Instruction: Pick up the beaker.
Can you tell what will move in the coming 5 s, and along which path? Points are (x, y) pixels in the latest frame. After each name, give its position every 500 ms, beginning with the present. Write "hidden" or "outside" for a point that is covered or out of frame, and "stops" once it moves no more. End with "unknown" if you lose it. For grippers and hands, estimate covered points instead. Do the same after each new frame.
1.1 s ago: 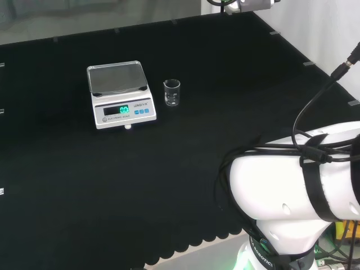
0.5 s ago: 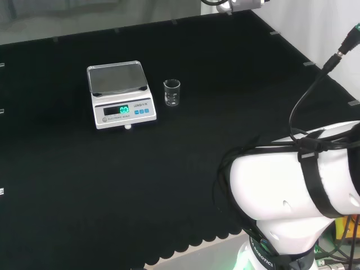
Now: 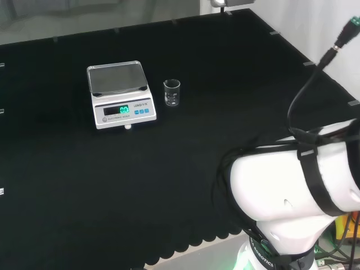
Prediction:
robot's hand: outside outside (148, 20) (148, 39) (150, 52) (154, 59) (159, 67) (163, 79) (161, 84) (160, 92) (170, 91)

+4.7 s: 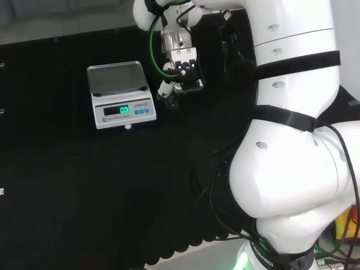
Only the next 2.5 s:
small glass beaker: (172, 95) (174, 95) (176, 95) (175, 99) (176, 92) (178, 78)
robot's hand: (167, 94) (172, 90) (171, 96) (169, 105) (176, 105) (177, 77)

